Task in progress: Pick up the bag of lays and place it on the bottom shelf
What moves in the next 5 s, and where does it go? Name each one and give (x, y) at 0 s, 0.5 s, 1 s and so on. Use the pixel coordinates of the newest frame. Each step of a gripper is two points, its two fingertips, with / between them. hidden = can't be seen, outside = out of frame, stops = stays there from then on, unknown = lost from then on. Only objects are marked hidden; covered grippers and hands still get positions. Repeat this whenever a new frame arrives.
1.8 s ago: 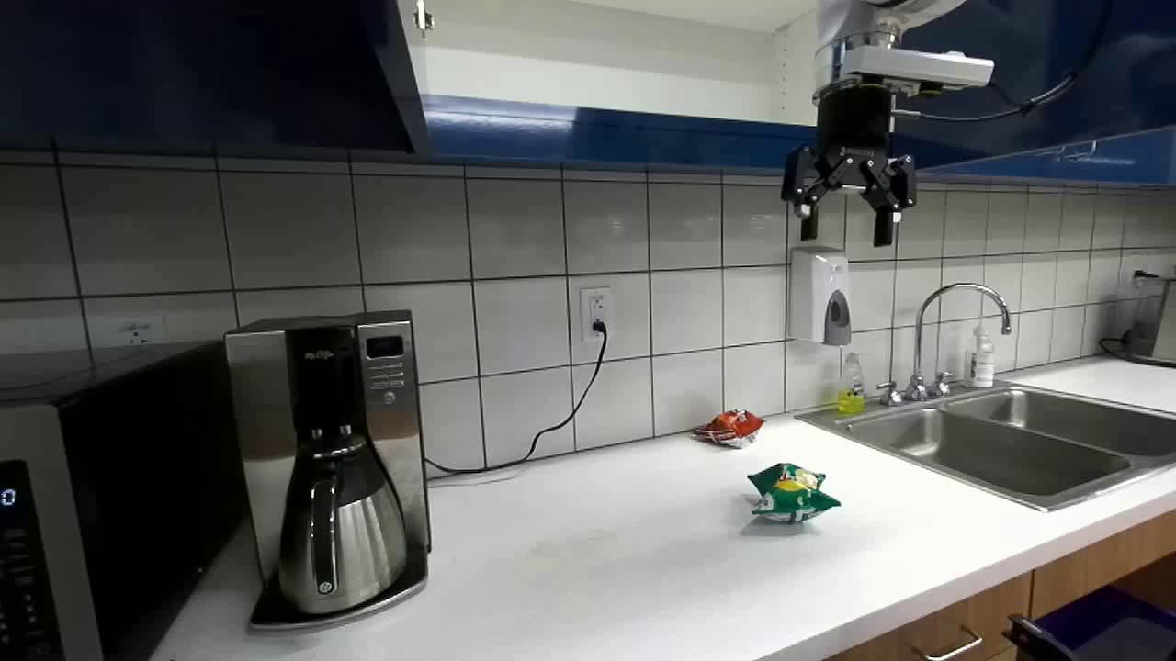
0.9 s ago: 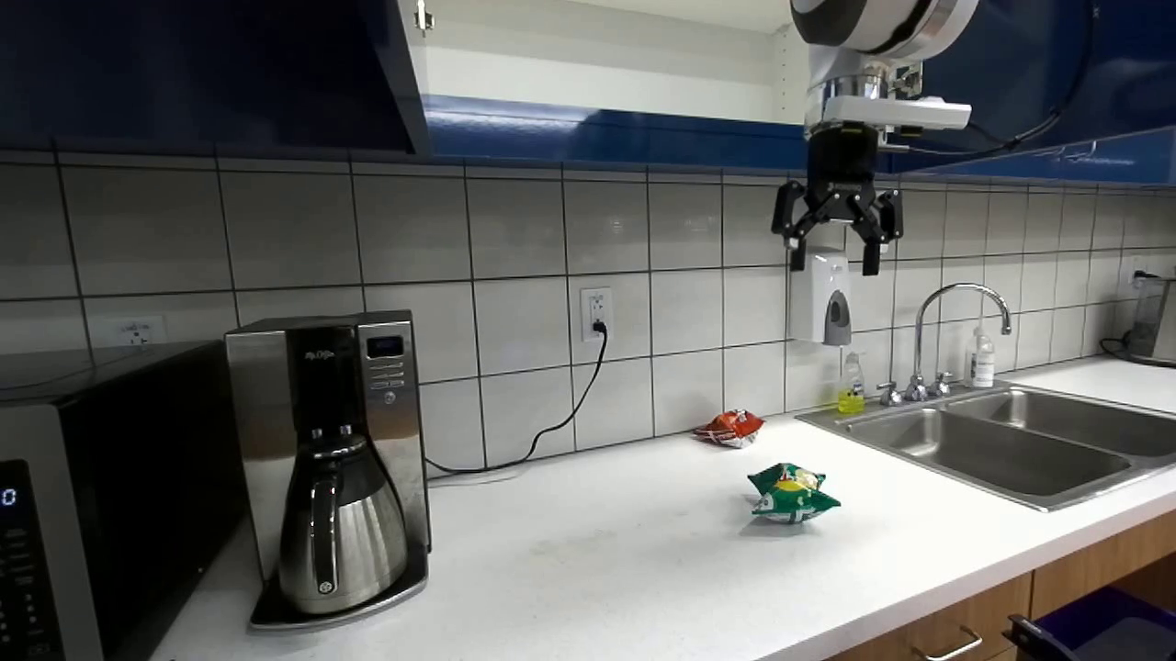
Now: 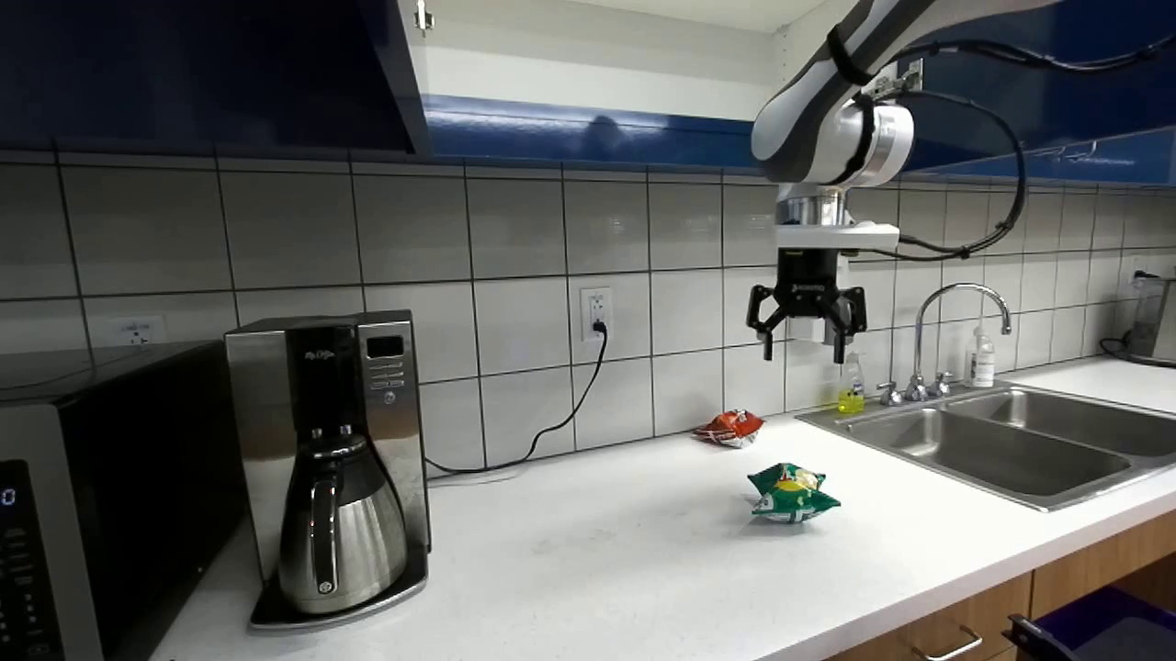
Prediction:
gripper: (836, 363)/(772, 361) (822, 400)/(760, 397) (809, 425)/(749, 420) (810, 438)/(752, 433) (820, 452)/(763, 447) (817, 467)/(761, 463) (813, 477)/(757, 474) (810, 482)/(755, 479) (795, 489)/(761, 487) (776, 488)/(771, 488) (770, 483)/(769, 483)

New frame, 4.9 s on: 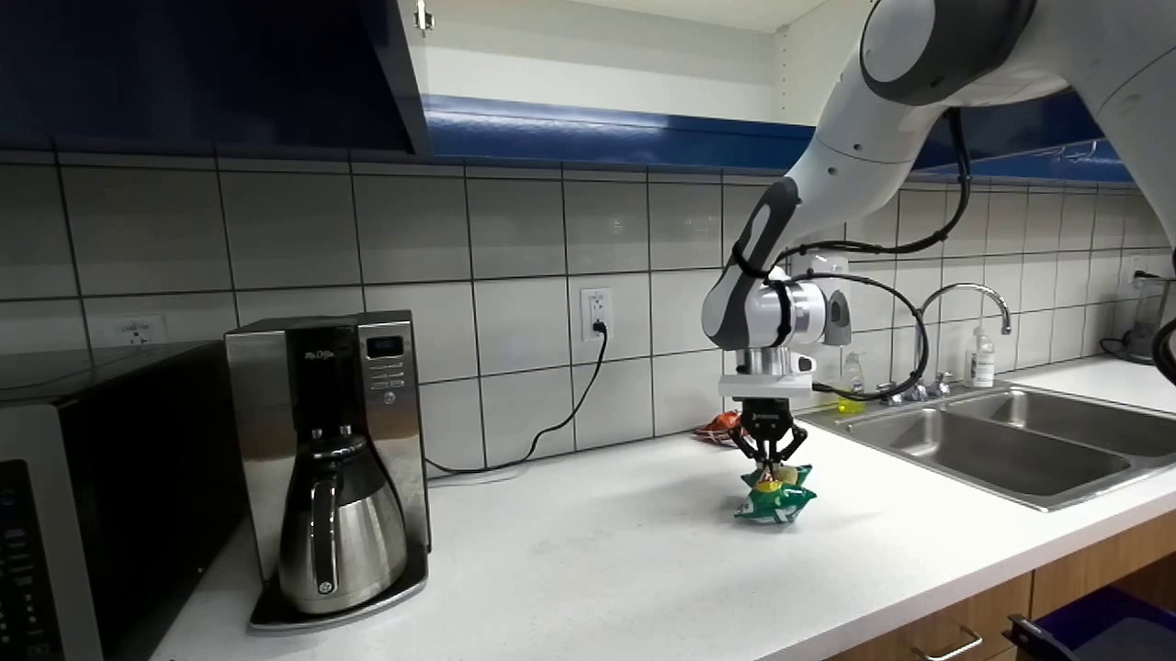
green Lay's chip bag: (775, 496) (759, 474) (761, 466) (775, 463) (791, 437) (802, 377) (789, 260) (776, 143) (750, 63) (721, 38) (697, 48)
gripper: (771, 485)/(770, 485) (753, 464)/(753, 464) (750, 455)/(749, 455) (771, 456)/(770, 456) (780, 438)/(780, 439) (799, 372)/(798, 373) (805, 243)/(804, 243) (783, 116)/(782, 116) (745, 44)/(744, 44) (718, 26)/(717, 26) (696, 36)/(695, 36)

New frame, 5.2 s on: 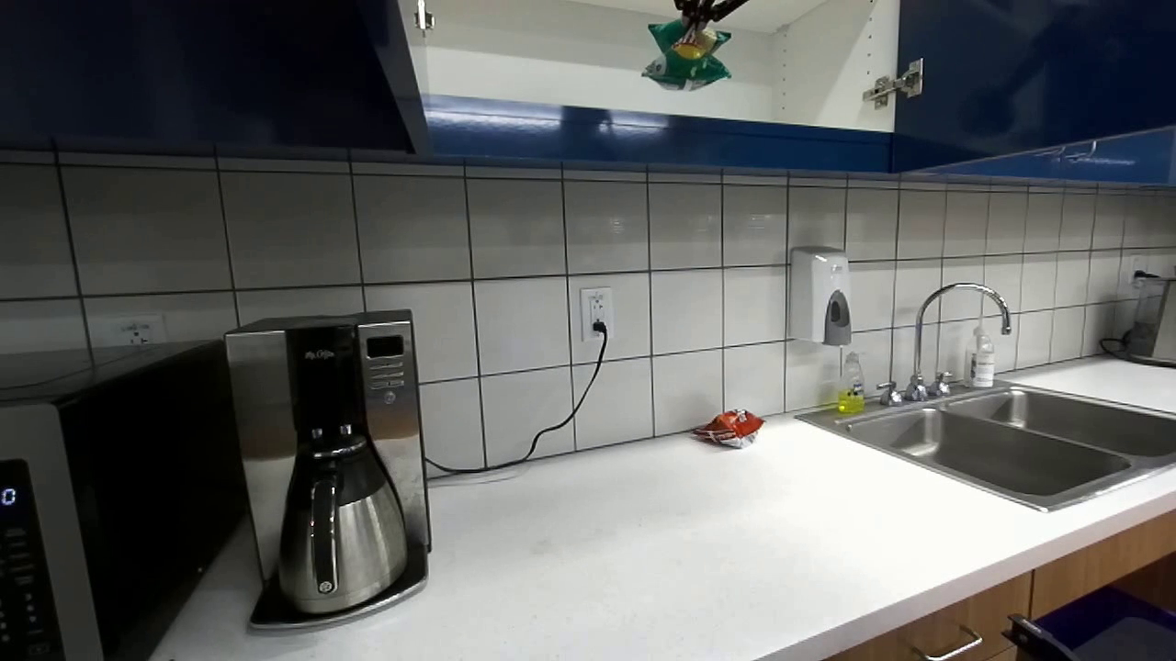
green Lay's chip bag: (687, 55) (667, 80) (659, 94) stops
gripper: (686, 46)/(685, 46) (667, 72)/(666, 72) (657, 88)/(657, 88) (667, 97)/(644, 91) (682, 87)/(635, 74) (687, 79)/(638, 66) (712, 66)/(657, 59) (736, 57)/(681, 53) (745, 84)/(692, 82) (771, 127)/(715, 124) (808, 172)/(750, 172)

